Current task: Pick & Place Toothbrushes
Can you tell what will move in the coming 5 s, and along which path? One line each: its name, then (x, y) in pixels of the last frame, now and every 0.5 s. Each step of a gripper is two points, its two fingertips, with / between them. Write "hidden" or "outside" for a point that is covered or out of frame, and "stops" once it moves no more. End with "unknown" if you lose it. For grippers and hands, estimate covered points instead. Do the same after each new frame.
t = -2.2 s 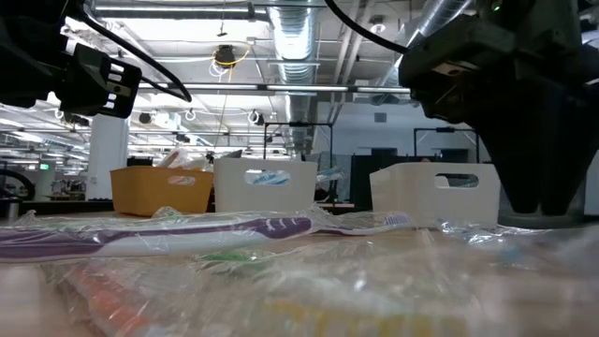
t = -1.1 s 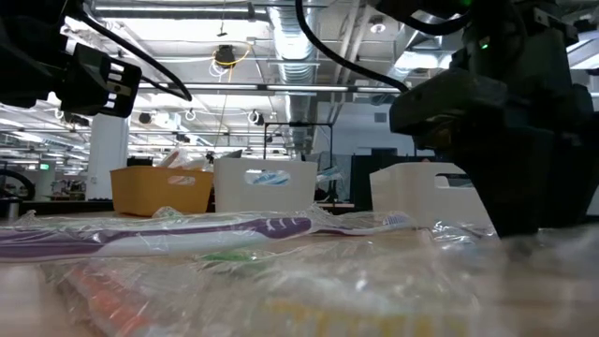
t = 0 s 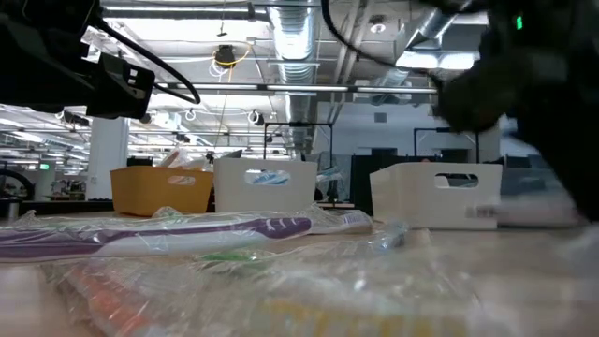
purple wrapped toothbrush: (562, 213) (494, 73) (459, 101) (431, 132) (431, 160) (436, 166) (440, 173) (444, 179) stops
white plastic bin: (436, 196) (436, 196) (436, 196) (436, 196) (436, 196) (442, 196) (447, 196) stops
robot's left gripper: (133, 105)/(93, 98) (134, 104)/(93, 99) (136, 101)/(96, 99) (168, 92)/(137, 92) (227, 82)/(218, 86) (240, 81)/(238, 85) (240, 84)/(239, 88) (240, 71)/(240, 75) (242, 63)/(242, 70) (240, 55)/(236, 59) (228, 39)/(215, 40)
robot's right gripper: outside (481, 80)/(481, 80) (447, 103)/(447, 103) (420, 130)/(420, 130) (425, 163)/(425, 163) (419, 165)/(420, 166) (435, 173)/(436, 173) (434, 189)/(445, 188) (435, 130)/(453, 134) (513, 84)/(530, 97) outside

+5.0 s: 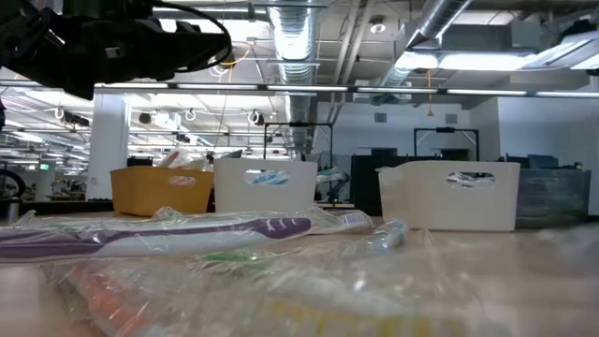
robot's left gripper: (228, 39)/(215, 40) (228, 39)/(215, 40) (228, 40)/(215, 41) (231, 42)/(219, 43) (236, 49)/(228, 51) (238, 52)/(230, 54) (238, 53)/(230, 55) (237, 52)/(229, 54) (231, 49)/(218, 38) (229, 40)/(215, 24) (268, 29)/(255, 8)
robot's right gripper: outside outside outside outside outside outside outside outside outside outside (435, 23)/(435, 23)

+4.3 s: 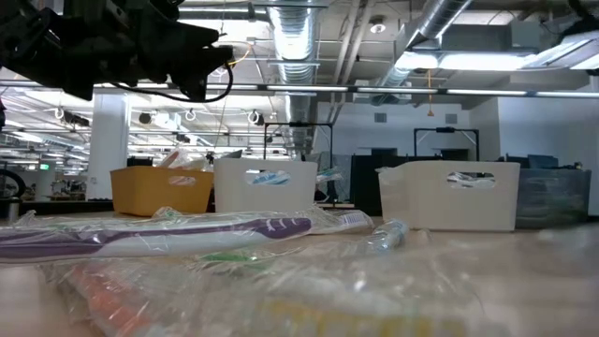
orange wrapped toothbrush: hidden hidden hidden (387, 62) (366, 44) (349, 53) (344, 66) (302, 62) (230, 52) (205, 86) (179, 120)
robot's left gripper: (231, 52)/(218, 37) (245, 25)/(230, 6) (299, 7)/outside (342, 20)/outside (339, 6)/outside (338, 13)/outside (338, 14)/outside (337, 20)/(337, 18) (245, 17)/(244, 16) (185, 80)/(184, 81) (172, 131)/(171, 131)
robot's right gripper: outside (484, 82)/(484, 83) (399, 5)/(399, 5) (360, 51)/(360, 51) (352, 11)/(352, 11) (330, 51)/(330, 51) (327, 41)/(327, 42) (325, 36)/(330, 46) (366, 3)/(358, 28) outside/(366, 35) outside/(378, 24)

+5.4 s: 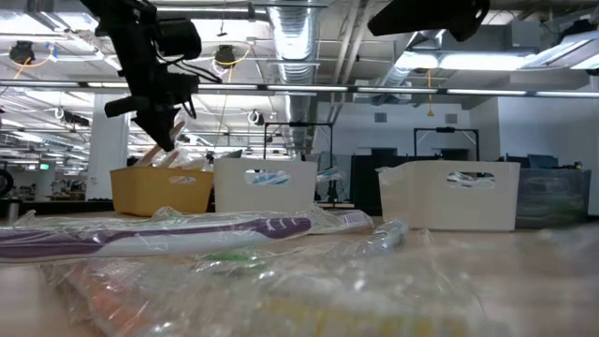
orange wrapped toothbrush: (159, 147) (157, 156) (157, 163) (163, 167) stops
robot's left gripper: (170, 150)/(169, 151) (158, 166)/(155, 167) (157, 167)/(151, 169) (163, 152)/(157, 155) (173, 95)/(167, 89) (129, 133)/(112, 121) (142, 168)/(127, 164) (145, 190)/(126, 189) (131, 207)/(116, 205) (135, 202)/(123, 198) (133, 212)/(120, 207)
robot's right gripper: outside/(372, 28) outside/(372, 28) outside/(372, 28) outside/(373, 30) outside/(374, 33) (365, 12)/(360, 40) (344, 45)/(345, 61) (356, 42)/(350, 61) (340, 26)/(338, 50) (344, 26)/(342, 53) (341, 29)/(340, 55)

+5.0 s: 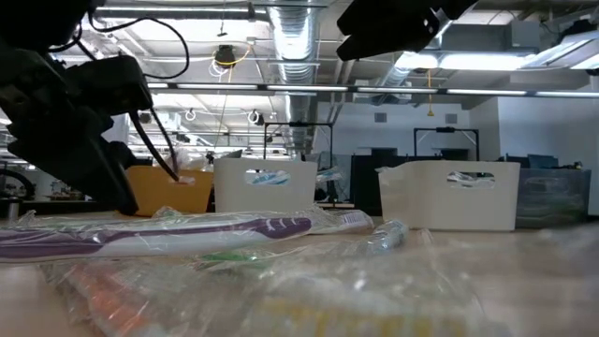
green wrapped toothbrush: (108, 223) (108, 223) (108, 223) (108, 223) (108, 223) (101, 222) (133, 160) (194, 57) (174, 22) (178, 9) (197, 11)
robot's left gripper: (133, 212)/(120, 207) (137, 208)/(124, 201) (128, 206)/(105, 204) (137, 202)/(117, 202) (132, 234)/(111, 238) (123, 243)/(118, 244) (163, 196)/(162, 197) (196, 65)/(195, 64) outside outside outside
robot's right gripper: (341, 29)/(340, 55) (341, 29)/(340, 55) (341, 29)/(340, 55) (341, 29)/(340, 55) (341, 29)/(340, 55) (339, 30)/(340, 56) (340, 33)/(340, 58) (323, 41)/(329, 64) outside outside outside

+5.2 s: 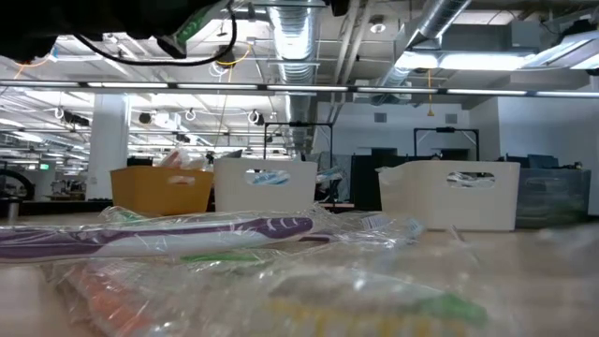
green wrapped toothbrush: (204, 11) (211, 9) (214, 13) (215, 14) (217, 17) (218, 19) (220, 19) (222, 18) (224, 16) (254, 24) (314, 39)
robot's left gripper: outside outside outside outside (241, 1)/outside (242, 2)/(241, 1) (245, 1)/outside outside (250, 6)/outside (252, 8)/outside (251, 25)/outside

